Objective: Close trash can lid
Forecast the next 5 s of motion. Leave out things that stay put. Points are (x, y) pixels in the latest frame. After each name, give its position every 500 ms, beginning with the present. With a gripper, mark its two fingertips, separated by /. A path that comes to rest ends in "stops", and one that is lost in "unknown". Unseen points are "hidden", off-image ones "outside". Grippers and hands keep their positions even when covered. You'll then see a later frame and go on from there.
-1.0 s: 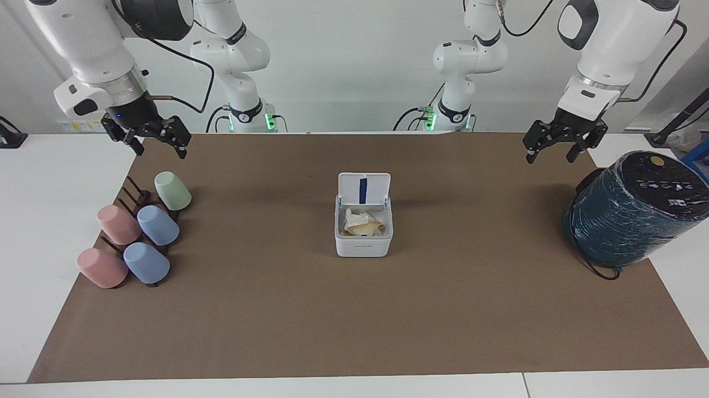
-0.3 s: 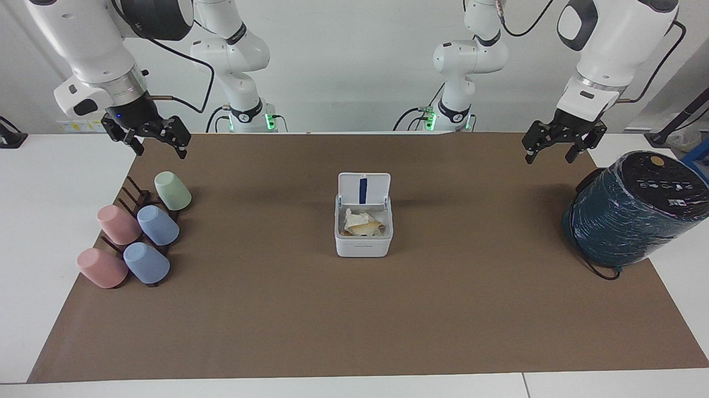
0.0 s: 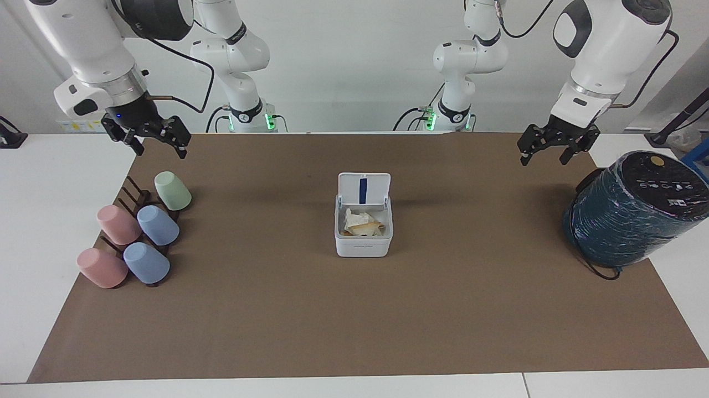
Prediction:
white trash can lid: (363, 188) (363, 188) (363, 188) (363, 188) (363, 188) (363, 188) (363, 195) (363, 203) (363, 213) stops
robot's left gripper: (528, 162)/(564, 161) (500, 165)/(527, 166) (450, 163)/(453, 164) (405, 155)/(406, 155) (374, 156)/(374, 156) (359, 173)/(359, 173) (362, 185)/(362, 185) (360, 203)/(360, 203) (358, 222)/(358, 222) (358, 228)/(358, 228) (365, 231)/(365, 231)

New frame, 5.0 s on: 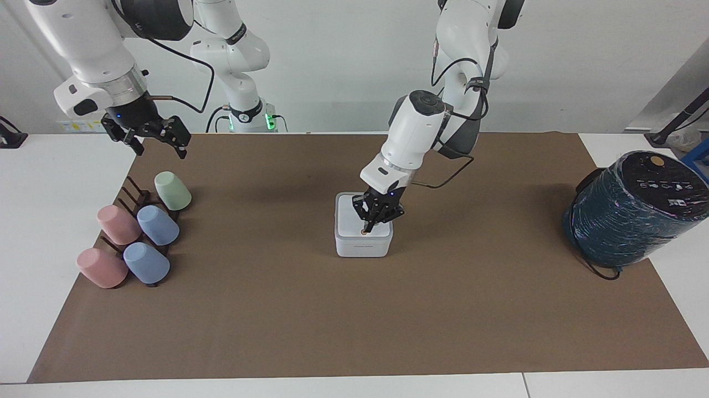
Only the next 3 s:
robot's left gripper: (367, 231)/(367, 231) (392, 217)/(393, 217) (439, 197)/(440, 198) (477, 173)/(477, 173) (471, 171)/(495, 175) (464, 168)/(502, 175) (480, 170)/(518, 175)

